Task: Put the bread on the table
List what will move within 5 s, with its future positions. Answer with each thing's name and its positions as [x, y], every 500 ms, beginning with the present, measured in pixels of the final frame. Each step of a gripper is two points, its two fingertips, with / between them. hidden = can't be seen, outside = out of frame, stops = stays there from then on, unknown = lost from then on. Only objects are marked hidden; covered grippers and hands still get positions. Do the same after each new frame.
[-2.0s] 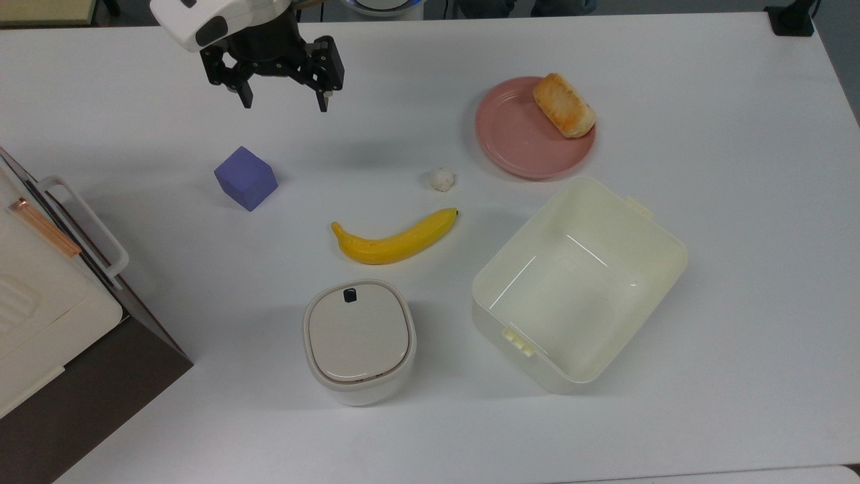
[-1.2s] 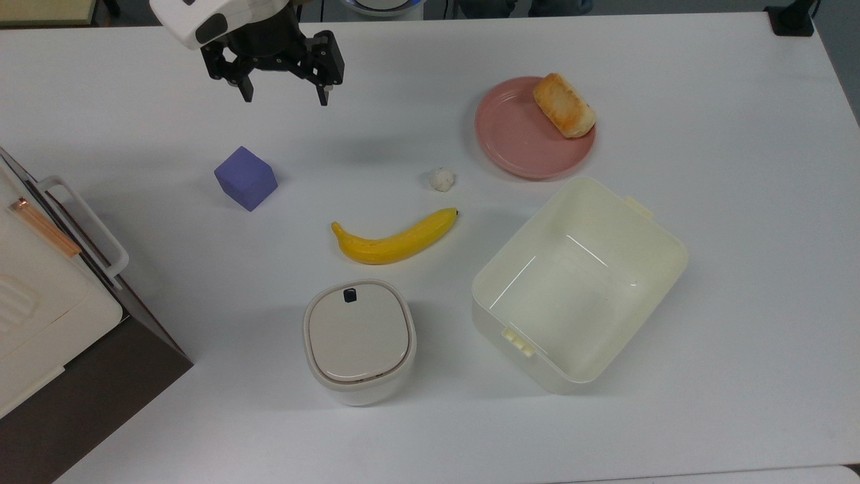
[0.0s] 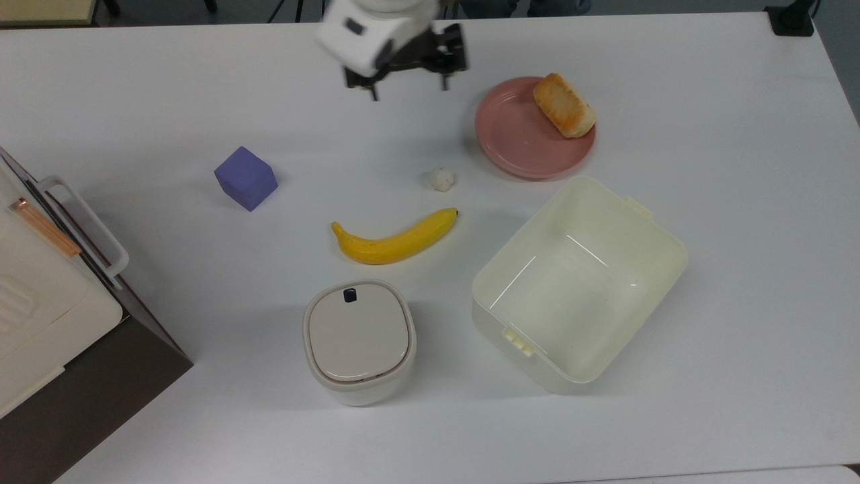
toasted bread roll: [564, 105] [564, 105] [562, 104] [536, 118] [475, 179] [484, 179] [484, 179] [484, 179] [488, 175] [514, 162] [546, 143]
pink plate: [536, 128] [536, 128] [537, 126] [526, 128] [472, 160] [468, 165] [468, 165] [468, 165] [475, 161] [500, 149] [531, 130]
white garlic bulb: [442, 179] [442, 179] [442, 179] [435, 184] [411, 202] stops
gripper: [373, 95]/[435, 86] [516, 105]/[573, 87] [575, 119]/[625, 103] [571, 131]/[594, 125] [524, 133]/[538, 130] [512, 129]/[553, 119] [506, 131]/[551, 120] [520, 137]/[549, 130] [526, 141]/[535, 138] [553, 129]/[556, 128] [592, 104]/[594, 103]

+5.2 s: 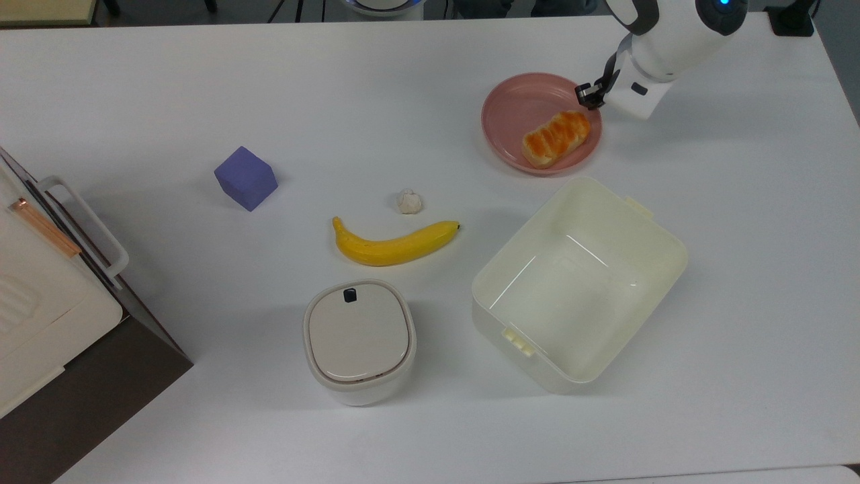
toasted bread roll: [556, 137] [536, 147] [489, 158] [416, 178] [337, 221] [294, 191] stops
pink plate: [542, 124] [534, 133] [512, 153] [489, 167] [489, 167] [489, 167] [489, 167] [491, 164] [504, 152] [533, 138] [554, 119]
yellow banana: [395, 246] [395, 246] [395, 246] [393, 248] [384, 258] stops
gripper: [592, 103]/[596, 102] [566, 119]/[615, 108] [529, 133]/[584, 126] [392, 141]/[454, 135] [300, 120]/[363, 113] [389, 125]/[446, 107] [447, 137]/[495, 116] [461, 149]/[505, 130] [487, 144]/[529, 126] [517, 132]/[556, 113] [550, 120]/[588, 102]

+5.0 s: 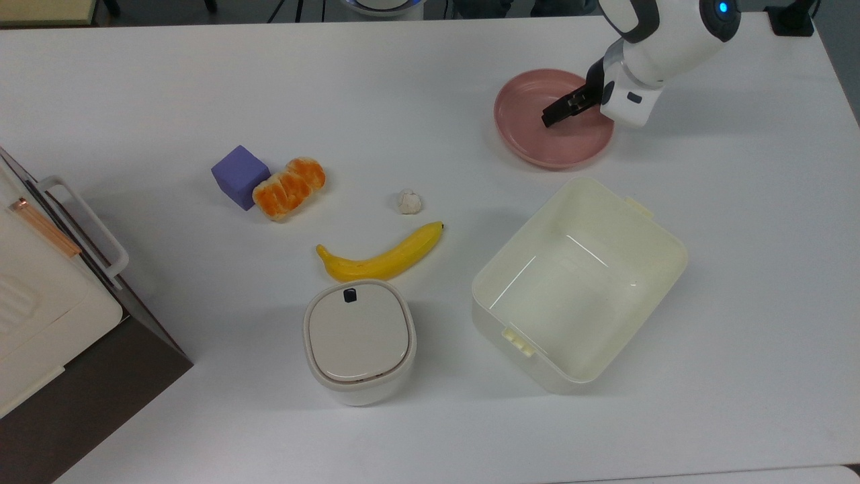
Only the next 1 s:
gripper: [549, 120]/[587, 102] [548, 124]/[592, 110] [504, 133]/[561, 127]

